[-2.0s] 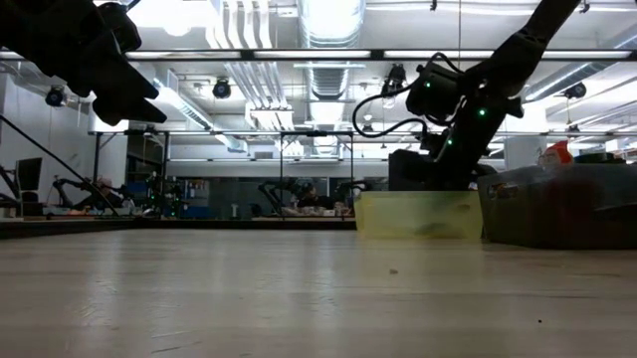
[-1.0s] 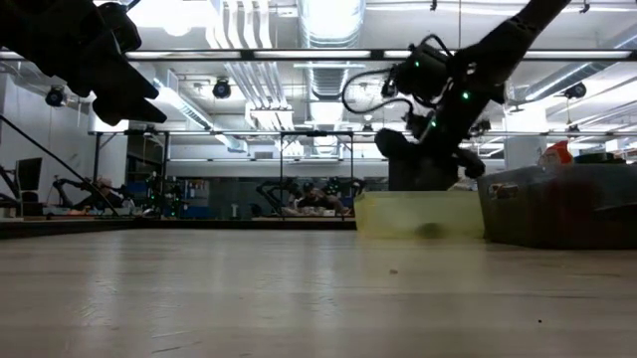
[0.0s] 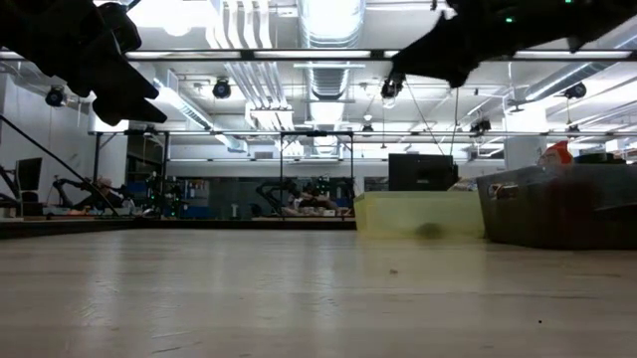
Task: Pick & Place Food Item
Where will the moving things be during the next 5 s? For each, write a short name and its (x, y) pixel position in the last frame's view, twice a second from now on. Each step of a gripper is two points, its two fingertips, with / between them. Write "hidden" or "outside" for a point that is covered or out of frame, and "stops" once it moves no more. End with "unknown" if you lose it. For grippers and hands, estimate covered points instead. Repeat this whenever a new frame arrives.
robot's left gripper: (166, 119)/(157, 96) (166, 119)/(157, 96) (166, 119)/(157, 96) (166, 119)/(157, 96) (166, 119)/(157, 96) (166, 119)/(157, 96) (169, 111)/(174, 73) (131, 141)/(156, 115) (11, 133)/(54, 125) outside outside
robot's right gripper: (386, 64)/(388, 71) (447, 56)/(446, 62) (478, 60)/(476, 67) stops

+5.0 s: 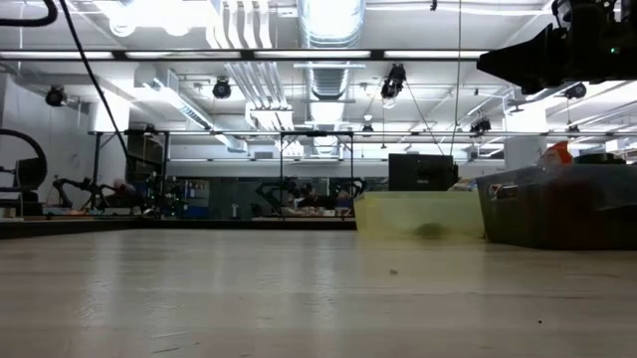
gray plastic utensil: hidden hidden hidden hidden hidden hidden hidden (38, 167) (188, 145) (286, 135) (349, 133)
robot's left gripper: outside outside outside outside outside outside outside (81, 171)/(81, 170) (224, 129)/(224, 129) (313, 82)/(314, 82) (364, 78)/(365, 78)

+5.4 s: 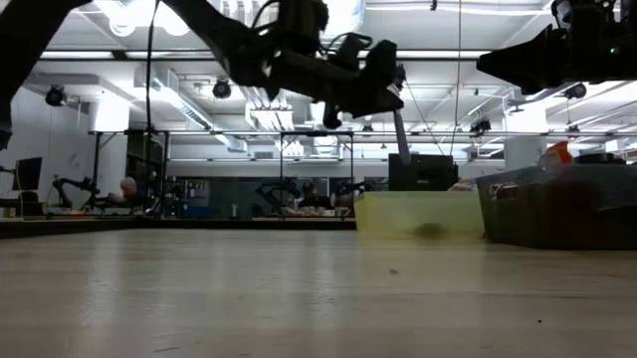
gray plastic utensil: (400, 131) (400, 180) (391, 206) (389, 212) (381, 231) (390, 235) stops
robot's left gripper: (396, 102)/(397, 102) (401, 152)/(401, 152) (392, 180)/(393, 180) (390, 181)/(395, 179) (385, 183)/(399, 177) (401, 152)/(409, 148) (391, 90)/(391, 90) (304, 60)/(304, 60) (226, 67)/(226, 67) (194, 66)/(194, 66) (187, 76)/(187, 76)

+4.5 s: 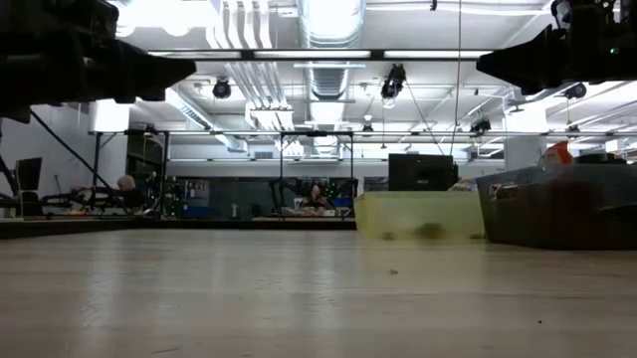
robot's left gripper: (194, 66)/(194, 66) (187, 76)/(187, 76) (161, 79)/(161, 79) (155, 80)/(155, 80) stops
robot's right gripper: (478, 63)/(475, 67) (478, 63)/(475, 67) (478, 63)/(475, 67) (477, 63)/(475, 68) (477, 63)/(475, 68) (478, 58)/(475, 63) (499, 54)/(492, 62) (504, 69)/(495, 77) (508, 68)/(497, 77) (508, 81)/(498, 92) (508, 84)/(498, 95)

